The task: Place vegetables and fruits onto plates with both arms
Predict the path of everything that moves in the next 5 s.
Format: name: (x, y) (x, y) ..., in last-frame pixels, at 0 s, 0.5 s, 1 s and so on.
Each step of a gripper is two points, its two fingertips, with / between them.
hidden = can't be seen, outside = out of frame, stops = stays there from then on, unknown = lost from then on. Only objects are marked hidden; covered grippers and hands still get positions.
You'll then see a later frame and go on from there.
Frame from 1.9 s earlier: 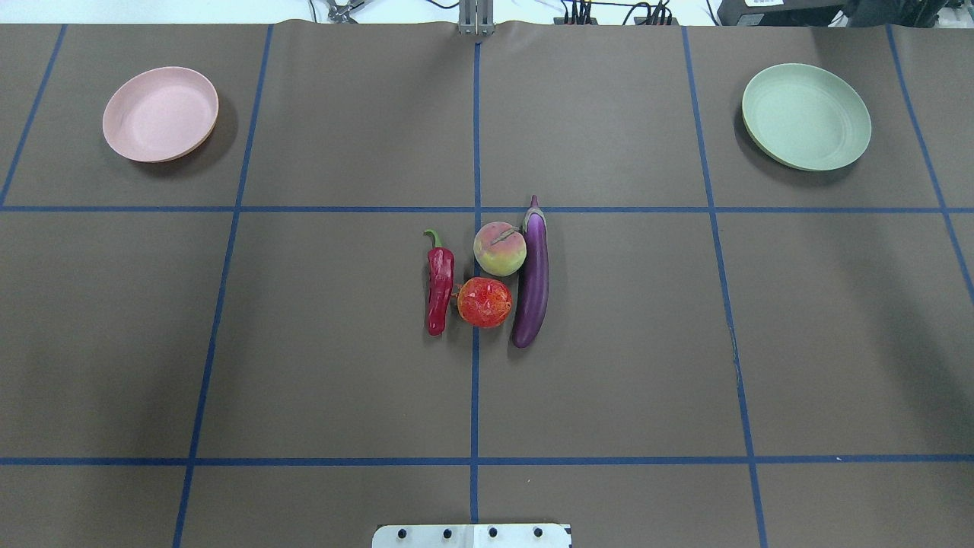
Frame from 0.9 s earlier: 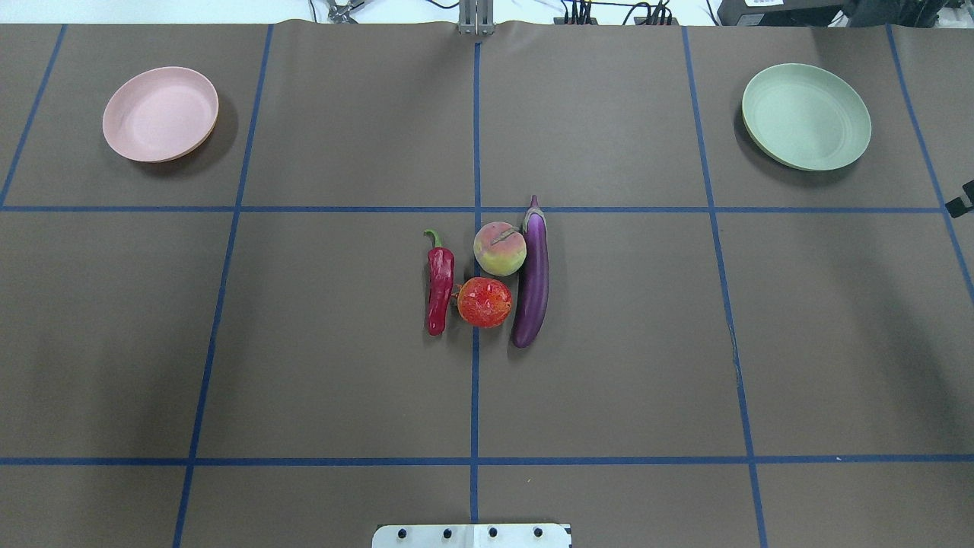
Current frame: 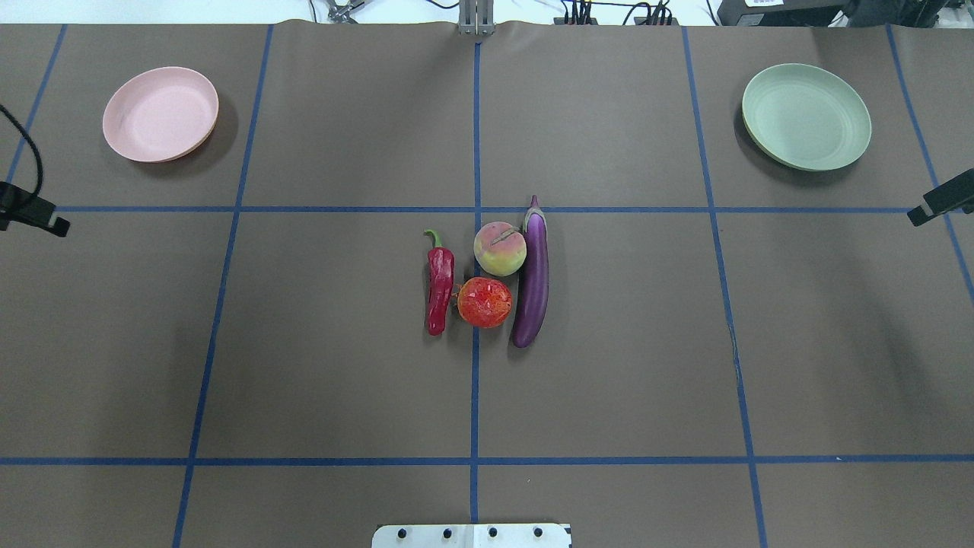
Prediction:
red chili pepper: (440, 286) (440, 286) (440, 286) (440, 286) (440, 286) (440, 285) (441, 283) (441, 281) (426, 230) (337, 152) (247, 117)
robot's left gripper: (13, 226)/(67, 233) (177, 246)/(231, 251) (320, 244)/(375, 244) (383, 244)/(439, 238) (393, 258)/(447, 250) (405, 271)/(459, 264) (419, 285)/(471, 279) (436, 282)/(457, 280) (421, 232)/(440, 230) (337, 153)/(356, 149) (230, 110)/(249, 108)
robot's right gripper: (912, 221)/(959, 209) (891, 221)/(937, 209) (868, 225)/(914, 212) (854, 222)/(901, 209) (849, 216)/(895, 204) (848, 216)/(894, 204) (848, 218)/(894, 207) (847, 220)/(893, 209) (838, 212)/(885, 202) (760, 179)/(812, 175) (641, 179)/(698, 179)

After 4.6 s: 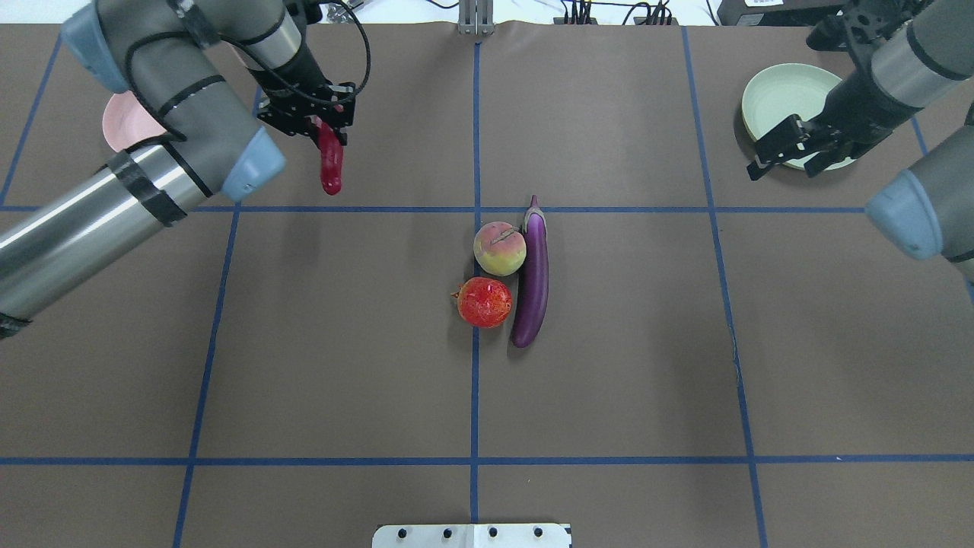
red chili pepper: (327, 143) (237, 113) (152, 87) (142, 98) (152, 110) stops
red pomegranate: (484, 301) (484, 301) (484, 301) (484, 301) (484, 301) (484, 301) (483, 303) (481, 305) (505, 275) (569, 197) (634, 120)
robot's left gripper: (324, 146)/(343, 143) (219, 107)/(238, 105) (142, 87)/(162, 83) (105, 73)/(136, 66) (107, 41)/(162, 21) (134, 37)/(186, 11) (142, 41)/(194, 15) (149, 41)/(200, 13) (153, 40)/(204, 11) (171, 35)/(221, 4) (282, 74)/(330, 38)
robot's right gripper: (748, 178)/(801, 174) (627, 181)/(685, 182) (542, 213)/(604, 216) (490, 240)/(552, 248) (464, 262)/(523, 281) (464, 280)/(518, 303) (456, 284)/(508, 309) (458, 291)/(508, 315) (461, 296)/(503, 316) (462, 256)/(506, 277) (578, 122)/(625, 142)

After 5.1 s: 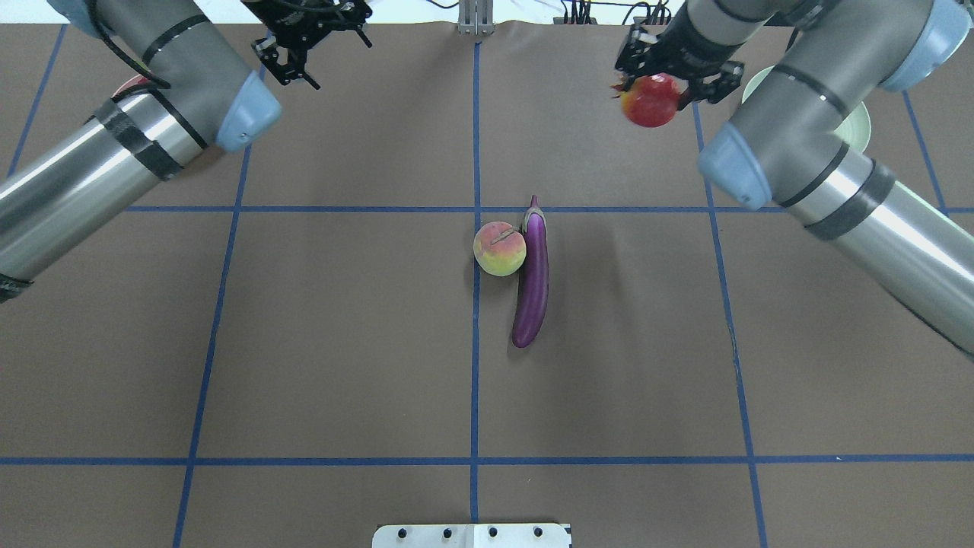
red pomegranate: (650, 100) (779, 76) (833, 96) (856, 115) (858, 121) stops
purple eggplant: (533, 276) (533, 276) (533, 276) (533, 276) (533, 276) (533, 276) (533, 276) (536, 276) (553, 254) (540, 213) (428, 136)
robot's left gripper: (314, 83)/(362, 45) (414, 133)/(467, 98) (454, 200)/(510, 177) (474, 265)/(532, 255) (490, 306)/(548, 306) (505, 310)/(562, 313) (510, 312)/(565, 317) (517, 310)/(554, 314) (537, 305)/(561, 308) (547, 249)/(574, 250) (419, 180)/(444, 174)
robot's right gripper: (621, 95)/(668, 112) (761, 67)/(808, 70) (814, 94)/(860, 95) (835, 114)/(881, 114) (835, 124)/(891, 124) (829, 106)/(886, 107) (829, 94)/(885, 97) (831, 94)/(886, 97) (831, 94)/(886, 97) (824, 91)/(879, 96) (767, 101)/(819, 117)

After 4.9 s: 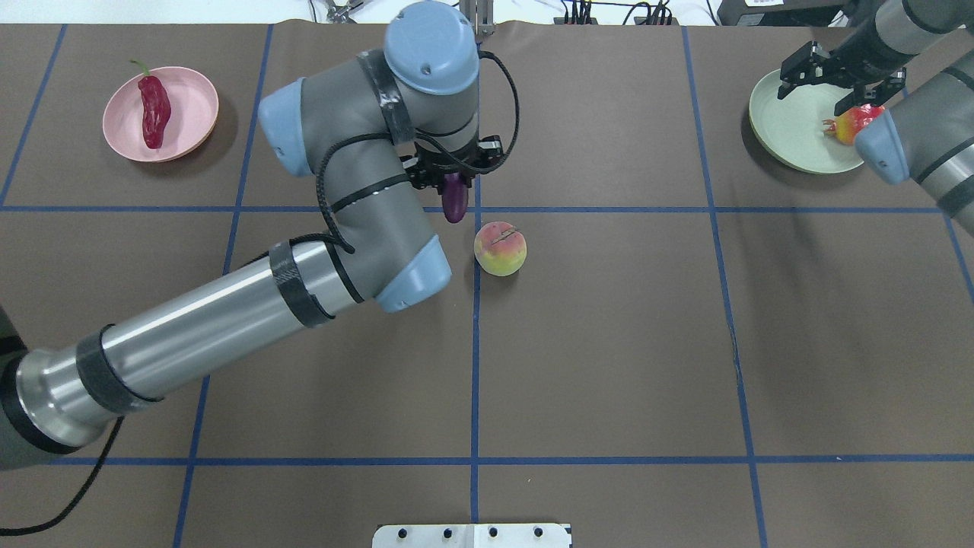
purple eggplant: (450, 145) (291, 86) (193, 72) (179, 80) (172, 85) stops
robot's left gripper: (440, 186)/(465, 181) (287, 128)/(308, 120) (191, 106)/(213, 102) (160, 103)/(187, 99) (150, 99)/(205, 90) stops
robot's right gripper: (777, 98)/(829, 113) (695, 126)/(746, 150) (655, 156)/(706, 182) (642, 170)/(693, 196) (591, 215)/(644, 237) (534, 239)/(588, 263) (497, 217)/(544, 252) (490, 219)/(533, 256) (485, 229)/(527, 265) (480, 231)/(522, 267) (476, 231)/(515, 266)

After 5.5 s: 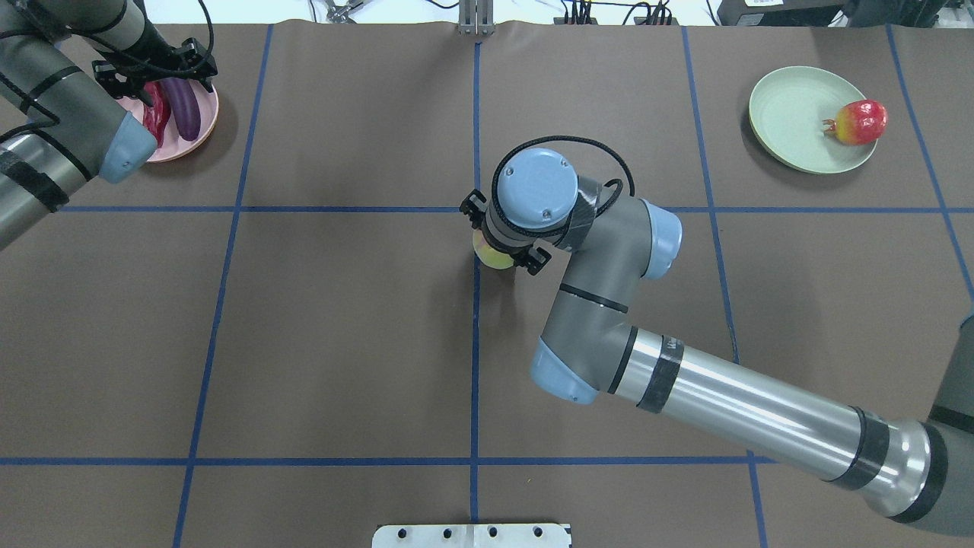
pink and yellow peach: (498, 242) (583, 161) (716, 120) (784, 108) (805, 114) (809, 122) stops
robot's left gripper: (153, 101)/(209, 89) (170, 107)/(224, 94) (206, 121)/(260, 106) (217, 119)/(270, 104) (218, 118)/(272, 103) (196, 130)/(251, 119) (67, 175)/(127, 179) outside outside outside outside
robot's right gripper: (480, 225)/(518, 259) (554, 150)/(595, 181) (697, 109)/(744, 127) (766, 106)/(815, 117) (780, 111)/(830, 120) (788, 128)/(842, 137) (842, 183)/(899, 193) (958, 227)/outside outside outside outside

